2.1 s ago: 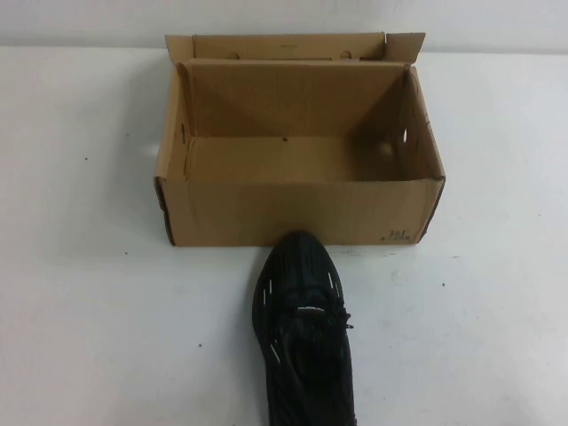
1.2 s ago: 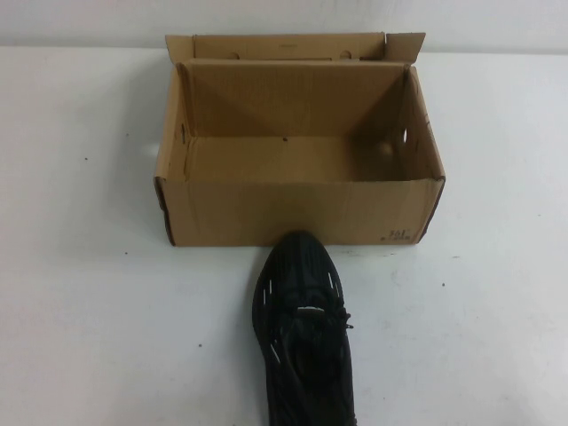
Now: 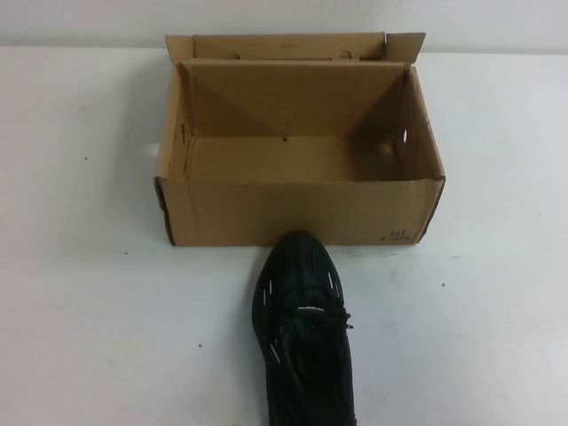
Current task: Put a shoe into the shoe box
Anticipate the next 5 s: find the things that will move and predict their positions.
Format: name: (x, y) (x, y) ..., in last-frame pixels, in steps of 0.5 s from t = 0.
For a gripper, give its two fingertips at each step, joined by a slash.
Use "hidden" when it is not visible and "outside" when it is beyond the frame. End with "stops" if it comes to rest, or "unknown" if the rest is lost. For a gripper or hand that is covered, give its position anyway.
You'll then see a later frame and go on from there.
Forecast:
black sneaker: (304, 335) (304, 335) (304, 335) (304, 335) (304, 335) (304, 335) (304, 335) (299, 339) (268, 317) (243, 246) (232, 192)
robot's left gripper: outside outside outside outside outside outside outside outside (40, 340)/(41, 341) (74, 202)/(121, 255) (47, 140)/(100, 200)
robot's right gripper: outside outside outside outside outside (460, 315)/(463, 310) (315, 328)/(327, 287) (303, 322)/(306, 313) (276, 264)/(276, 262) (253, 155)/(254, 154) (259, 118)/(260, 117)

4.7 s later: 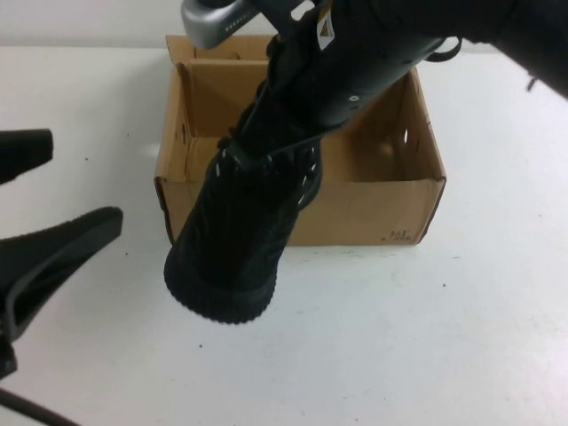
black sneaker: (243, 219) (225, 174) (218, 173) (219, 163) (234, 162) (253, 223) (249, 214) (198, 175) (187, 162) (205, 178) (217, 192)
robot's left gripper: (55, 152)/(109, 213) (80, 155)/(127, 214) (157, 155)/(198, 208) (178, 125)/(221, 165) (192, 136)/(197, 141) (219, 179)/(223, 184) (215, 167)/(220, 173) (150, 126)/(153, 132) (135, 112)/(138, 116) (167, 136)/(169, 141) (167, 131)/(169, 136)
robot's right gripper: (267, 137)/(268, 136) (247, 104)/(249, 103) (235, 93)/(237, 93) (229, 97)/(231, 96) (233, 80)/(235, 79) (181, 87)/(217, 62) (234, 94)/(254, 32) (363, 47)/outside (296, 152)/(303, 95) (276, 169)/(284, 118) (252, 180)/(261, 134)

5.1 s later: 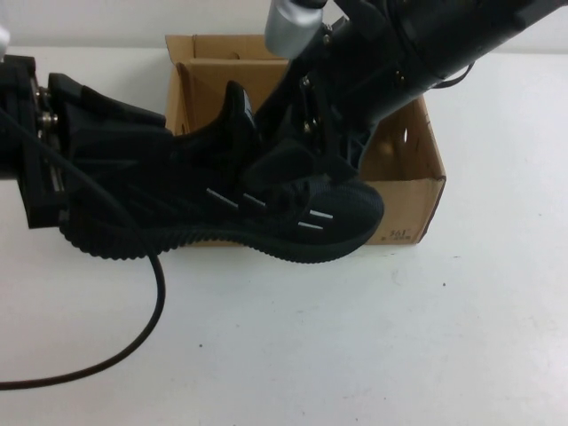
black sneaker: (216, 193) (219, 200) (261, 180) (311, 121) (294, 107) (291, 137) (294, 149) stops
robot's left gripper: (167, 132)/(169, 137) (167, 131)/(170, 136) (107, 82)/(153, 98) (61, 109)/(63, 109) (72, 134)/(72, 134) (73, 135)/(73, 135) (76, 139)/(76, 139) (90, 170)/(90, 170) outside outside outside
robot's right gripper: (247, 179)/(255, 139) (247, 161)/(247, 159) (279, 159)/(280, 157) (338, 77)/(339, 76) (302, 74)/(303, 73) (299, 100)/(300, 98) (293, 80)/(308, 61) outside outside outside outside

